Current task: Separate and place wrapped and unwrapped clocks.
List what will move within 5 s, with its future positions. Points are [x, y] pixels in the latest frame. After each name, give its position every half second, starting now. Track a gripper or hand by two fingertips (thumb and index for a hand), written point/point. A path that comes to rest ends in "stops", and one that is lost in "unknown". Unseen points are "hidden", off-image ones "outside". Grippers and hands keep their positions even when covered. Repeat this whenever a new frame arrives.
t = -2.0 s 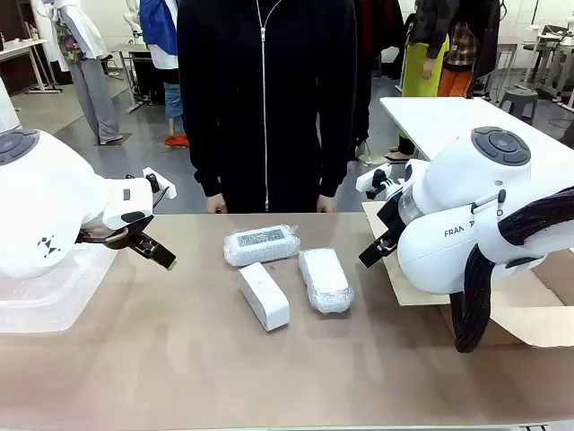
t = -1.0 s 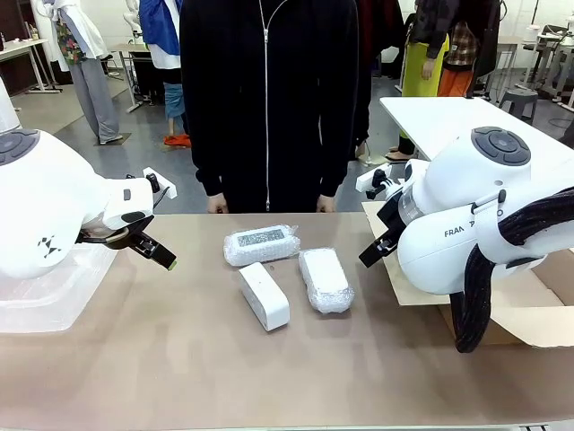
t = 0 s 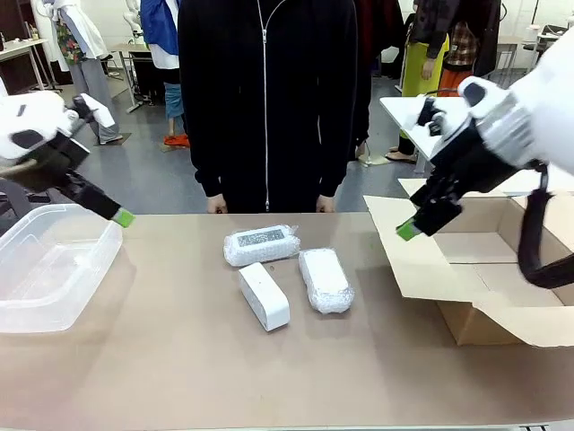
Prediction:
hand on the left: [225, 213]/[220, 220] [225, 213]/[220, 220] [225, 213]/[220, 220] [226, 213]/[221, 220] [226, 212]/[221, 217] [216, 209]/[211, 214] [211, 209]/[206, 213] [208, 210]/[202, 213] [208, 210]/[202, 214] [217, 211]/[210, 215] [218, 211]/[213, 215]
hand on the right: [317, 213]/[324, 220] [317, 213]/[324, 220] [317, 212]/[324, 218] [317, 209]/[323, 213] [266, 163]/[267, 175] [281, 207]/[274, 228] [282, 217]/[275, 240] [281, 218]/[273, 242] stops
robot's left gripper: [130, 223]/[105, 204] [98, 213]/[80, 190] [99, 207]/[80, 184] [97, 206]/[79, 183] [97, 206]/[79, 183] [97, 206]/[79, 183] [97, 206]/[79, 183] [97, 206]/[79, 183] [123, 215]/[99, 196] [203, 234]/[159, 230] [205, 231]/[161, 227]
robot's right gripper: [413, 205]/[399, 235] [435, 169]/[426, 202] [437, 167]/[427, 200] stops

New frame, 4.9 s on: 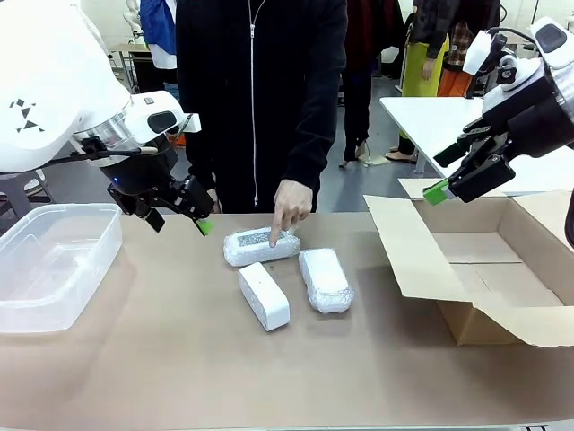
unwrapped white digital clock: [264, 296] [264, 296] [264, 296] [264, 296] [264, 296] [264, 296] [264, 296] [265, 297] [262, 285] [241, 244] [217, 224]
hand on the right: [280, 222]/[272, 246] [282, 220]/[274, 244] [284, 219]/[276, 243] [285, 218]/[278, 242] [285, 219]/[278, 242] [284, 220]/[277, 242] [285, 220]/[278, 241] [282, 213]/[276, 232] [291, 117]/[300, 120] [315, 199]/[322, 202] [319, 211]/[325, 218]
robot's left gripper: [206, 232]/[162, 228] [233, 239]/[182, 245] [259, 266]/[209, 286] [268, 270]/[224, 288] [279, 274]/[237, 291] [280, 286]/[239, 302] [275, 290]/[247, 300] [265, 295]/[257, 298] [269, 279]/[246, 288] [253, 232]/[222, 241] [235, 213]/[202, 220]

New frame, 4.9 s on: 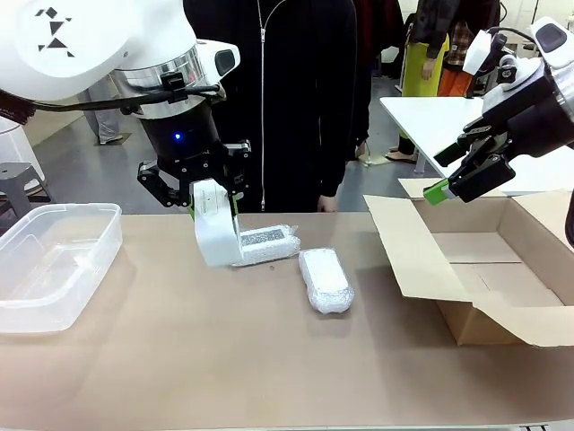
unwrapped white digital clock: [216, 223] [219, 227] [221, 229] [221, 229] [217, 225] [74, 206] [13, 217] [22, 225] [36, 235] [52, 250] [54, 260]
robot's left gripper: [235, 212]/[202, 219] [238, 218]/[205, 225] [238, 218]/[205, 225] [239, 218]/[205, 225] [231, 213]/[197, 220] [89, 199]/[52, 203] [25, 214]/outside [27, 215]/outside [55, 233]/[29, 232] [68, 249]/[45, 248] [71, 257]/[36, 255]

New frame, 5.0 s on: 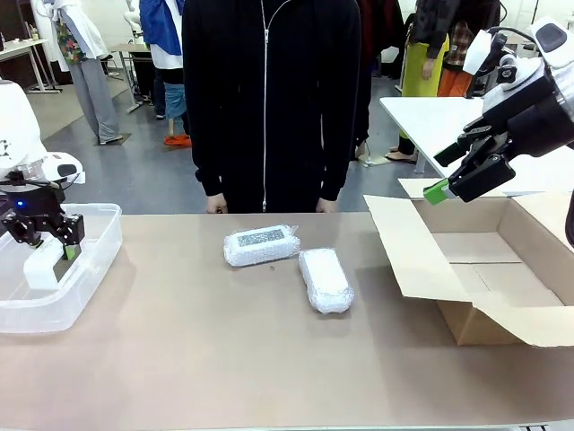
unwrapped white digital clock: [54, 260] [44, 269] [39, 273] stops
robot's left gripper: [71, 257]/[36, 255] [66, 250]/[25, 247] [37, 223]/outside [17, 207]/outside [16, 210]/outside [16, 209]/outside [16, 209]/outside [16, 209]/outside [16, 209]/outside [38, 193]/[16, 191] [52, 230]/[64, 213]

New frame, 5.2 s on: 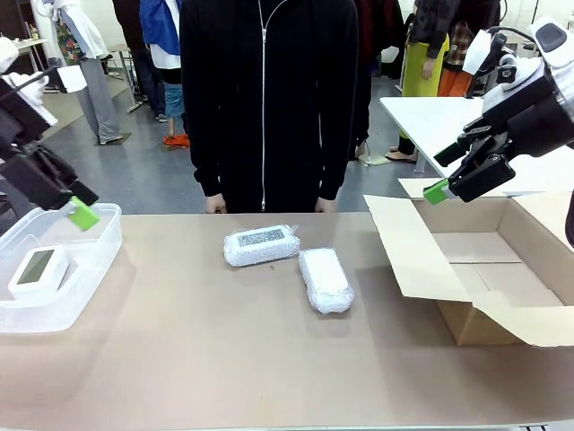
hand on the left: [225, 212]/[219, 218] [225, 212]/[219, 218] [225, 212]/[219, 218] [220, 212]/[214, 218] [213, 212]/[207, 217] [215, 212]/[209, 217] [222, 211]/[217, 216] stops
hand on the right: [316, 212]/[323, 219] [316, 212]/[323, 219] [316, 212]/[323, 218] [319, 185]/[333, 194] [303, 198]/[325, 220] [301, 196]/[323, 218] [306, 198]/[326, 221] [304, 199]/[324, 223] stops
robot's left gripper: [86, 226]/[89, 207] [104, 216]/[101, 192] stops
robot's right gripper: [439, 163]/[428, 196] [439, 163]/[428, 196] [439, 163]/[428, 196] [439, 163]/[428, 196] [439, 163]/[428, 196] [439, 163]/[428, 196] [439, 163]/[428, 196] [439, 163]/[428, 196] [425, 176]/[406, 200] [356, 206]/[307, 206] [341, 239]/[296, 240]

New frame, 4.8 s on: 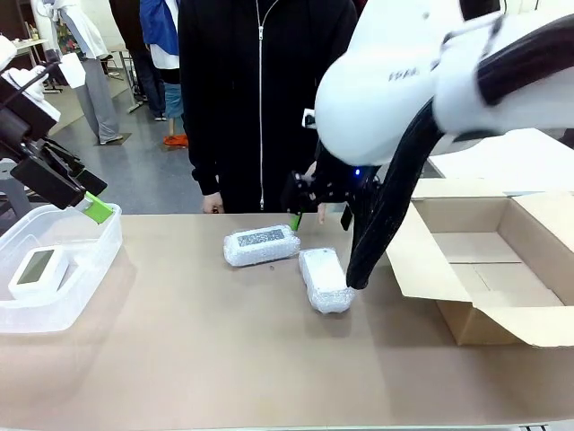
bubble-wrapped white clock: [326, 280] [326, 280] [326, 280] [326, 280] [326, 280] [326, 280] [326, 280] [326, 280] [327, 265] [328, 240] [330, 215]
robot's right gripper: [342, 226]/[294, 227] [337, 239]/[294, 238] [347, 248]/[305, 249] [354, 255]/[314, 259] [346, 264]/[307, 267] [341, 269]/[303, 272] [342, 275]/[303, 277] [336, 279]/[307, 281] [331, 278]/[312, 279] [340, 236]/[304, 238] [348, 199]/[307, 201]

